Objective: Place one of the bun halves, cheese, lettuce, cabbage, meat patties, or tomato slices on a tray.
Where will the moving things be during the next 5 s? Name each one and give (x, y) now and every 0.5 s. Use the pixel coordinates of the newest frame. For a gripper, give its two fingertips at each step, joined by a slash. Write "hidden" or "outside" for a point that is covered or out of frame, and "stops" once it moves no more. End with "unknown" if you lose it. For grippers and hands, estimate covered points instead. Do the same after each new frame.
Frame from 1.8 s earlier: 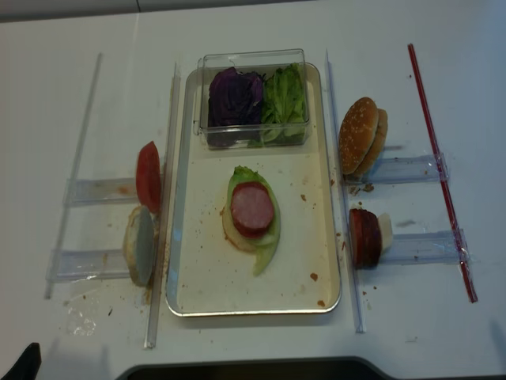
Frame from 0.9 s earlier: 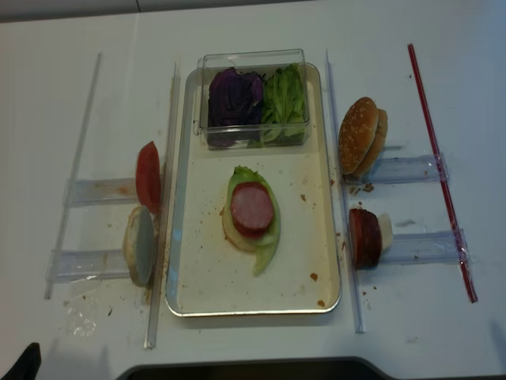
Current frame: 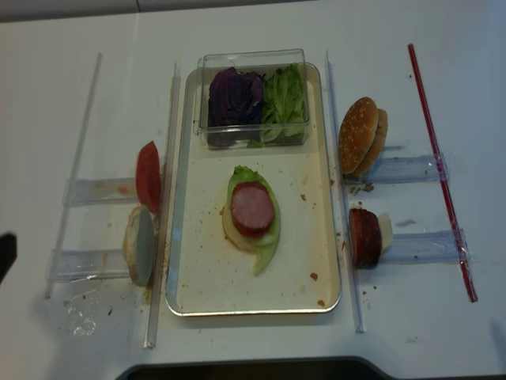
black robot gripper: (0, 224)/(12, 234) (91, 120)/(117, 133) (150, 59)/(181, 59) (196, 51)/(226, 61) (206, 69)/(235, 79) (209, 83)/(236, 90) (215, 85)/(236, 91) (219, 90)/(233, 94) (223, 94)/(231, 96) (223, 90)/(230, 92) (223, 86)/(229, 89)

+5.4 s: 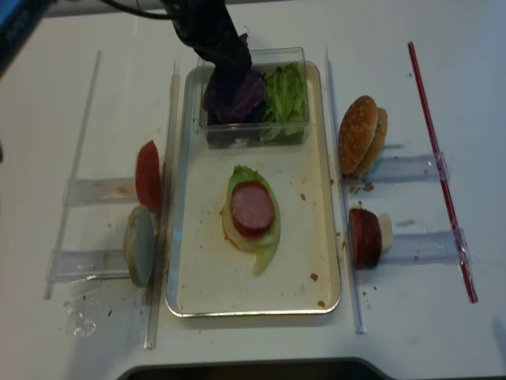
purple cabbage leaf: (227, 90) (203, 115) (216, 168) (236, 209) (248, 199) (251, 198) (248, 205) stops
black robot gripper: (226, 87)/(231, 89) (200, 130)/(204, 130) (211, 191)/(216, 191) (234, 232)/(239, 232) (245, 222)/(249, 223) (255, 219)/(260, 220) (256, 224)/(261, 225) (254, 221)/(262, 227) (249, 215)/(262, 228) (252, 196)/(269, 208) (251, 181)/(271, 190)

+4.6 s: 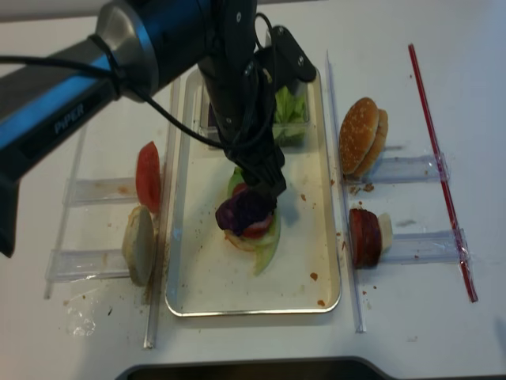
black robot gripper: (253, 190)/(272, 200) (251, 178)/(271, 186) (251, 178)/(271, 186) (249, 182)/(269, 188) (248, 185)/(267, 189) (239, 176)/(256, 184) (234, 169)/(250, 179) (235, 166)/(252, 176) (233, 176)/(247, 185) (230, 185)/(242, 194) (227, 185)/(238, 193)

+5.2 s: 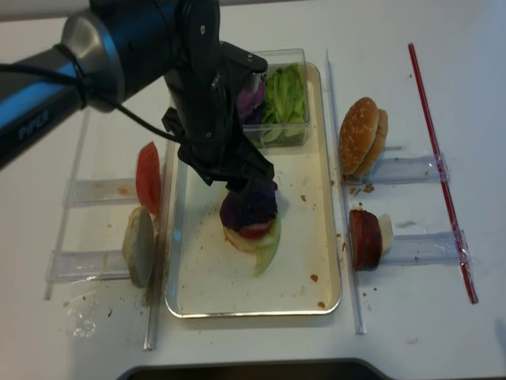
black robot gripper: (226, 185)/(237, 194) (213, 174)/(225, 185) (156, 135)/(173, 149) (104, 174)/(128, 186) (53, 213)/(83, 224) (9, 255)/(54, 267) (14, 307)/(66, 322) (13, 326)/(62, 341) (8, 328)/(53, 343) (3, 330)/(44, 344) (0, 331)/(38, 344)

